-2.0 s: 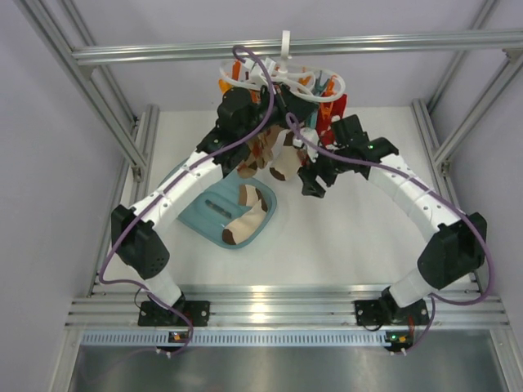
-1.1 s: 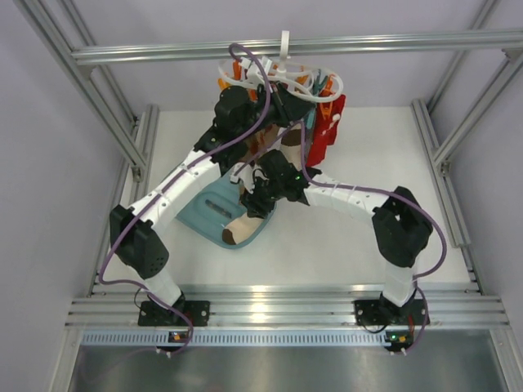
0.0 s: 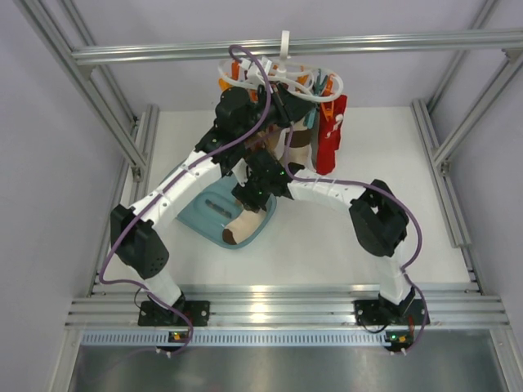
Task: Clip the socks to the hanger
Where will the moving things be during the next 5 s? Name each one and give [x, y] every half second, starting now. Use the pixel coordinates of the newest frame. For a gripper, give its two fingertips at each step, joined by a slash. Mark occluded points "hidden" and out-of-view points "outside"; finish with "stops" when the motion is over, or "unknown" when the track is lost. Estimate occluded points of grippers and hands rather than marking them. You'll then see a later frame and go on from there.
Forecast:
cream and brown striped sock: [248, 216] [246, 219] [245, 223] [249, 225] [252, 223] [250, 225] [245, 229] [242, 231] [248, 227] [266, 200] [288, 170]
robot's right gripper: [246, 209]/[252, 197] [237, 204]/[237, 204] [253, 234]/[253, 230] [251, 217]/[253, 206] [250, 209]/[256, 194] [247, 213]/[251, 198] [247, 214]/[247, 214] [250, 213]/[250, 213] [258, 207]/[258, 206] [267, 194]/[267, 194] [295, 148]/[295, 148]

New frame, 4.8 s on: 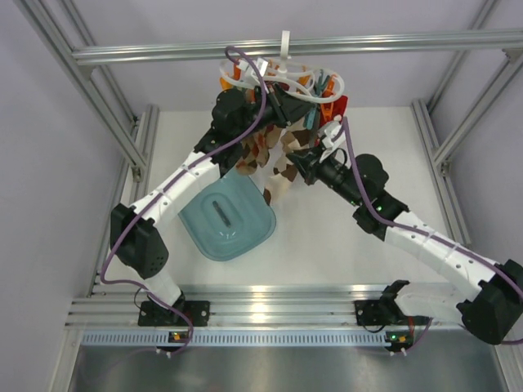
cream and brown striped sock: [283, 170] [300, 169] [306, 169] [303, 167] [300, 164] [305, 167] stops
robot's right gripper: [288, 152]/[289, 152] [310, 146]/[310, 146] [313, 144]/[314, 144] [310, 142]/[310, 142] [308, 138]/[309, 138] [314, 143]/[314, 143] stops

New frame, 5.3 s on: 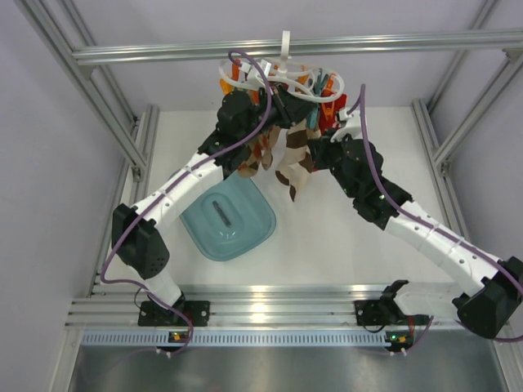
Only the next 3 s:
cream and brown striped sock: [304, 163] [304, 160] [303, 158] [305, 158] [306, 157] [308, 152] [311, 151]
robot's left gripper: [313, 104]/[315, 104] [313, 105]/[314, 104] [311, 105]/[316, 104] [300, 113]/[315, 111] [276, 147]/[296, 148] [228, 155]/[253, 161] [191, 179]/[218, 182]
robot's right gripper: [310, 140]/[310, 140] [310, 134]/[310, 134] [311, 134]/[311, 134] [311, 133]/[311, 133] [313, 131]/[313, 131] [307, 146]/[329, 139] [334, 179]/[366, 166]

